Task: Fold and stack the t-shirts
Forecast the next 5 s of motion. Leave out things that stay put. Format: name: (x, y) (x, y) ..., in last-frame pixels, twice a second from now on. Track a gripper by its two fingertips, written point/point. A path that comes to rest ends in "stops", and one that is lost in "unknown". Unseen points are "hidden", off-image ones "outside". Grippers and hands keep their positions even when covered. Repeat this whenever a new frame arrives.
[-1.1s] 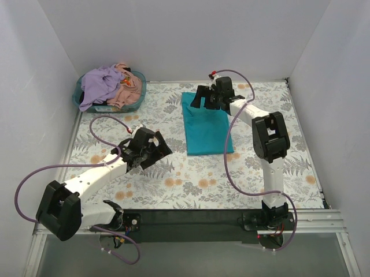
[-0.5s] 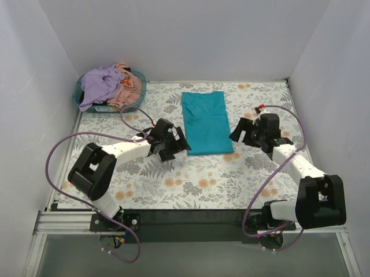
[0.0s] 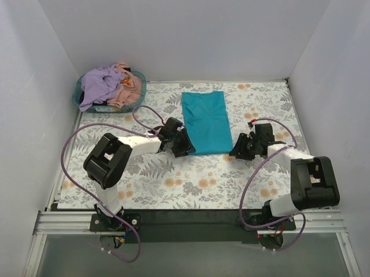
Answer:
teal t-shirt: (206, 123) (206, 123) (204, 143) (202, 150) (202, 146) (202, 142) (199, 137) (199, 136) (199, 136) stops
robot's left gripper: (188, 154)/(195, 151) (192, 153)/(193, 153) (188, 182)/(189, 181) (189, 175)/(190, 174) (184, 157)/(185, 156) (178, 144)/(179, 143) (170, 136)/(171, 136) (169, 133)/(173, 130) (165, 130)/(179, 118) (174, 129)/(188, 118) (172, 131)/(185, 119)
robot's right gripper: (230, 154)/(236, 156) (232, 150)/(232, 150) (236, 168)/(236, 168) (240, 154)/(240, 154) (235, 136)/(235, 136) (228, 122)/(228, 122) (214, 112)/(214, 112) (212, 115)/(213, 115) (203, 112)/(216, 114) (196, 112)/(207, 116) (197, 117)/(208, 121)

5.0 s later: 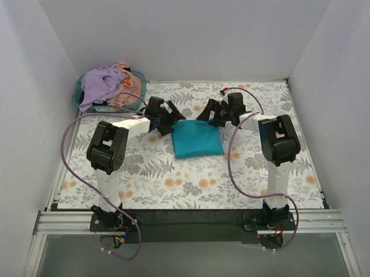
teal t-shirt: (197, 138) (195, 150) (195, 150) (195, 150) (198, 149) (212, 148) (250, 154) (274, 163) (279, 160) stops
robot's left gripper: (172, 131)/(185, 119) (166, 137)/(179, 125) (142, 151)/(158, 139) (135, 159)/(150, 145) (141, 160)/(156, 147) (140, 160)/(155, 147) (139, 152)/(155, 139) (138, 149)/(154, 136) (136, 149)/(153, 136) (135, 149)/(151, 136) (128, 151)/(144, 136)
robot's right gripper: (197, 119)/(208, 123) (203, 127)/(217, 130) (211, 145)/(226, 146) (212, 151)/(222, 152) (211, 151)/(212, 151) (231, 146)/(232, 146) (269, 155)/(269, 155) (296, 165)/(296, 165) (298, 164)/(317, 162) (267, 127)/(288, 129) (238, 146)/(254, 148)

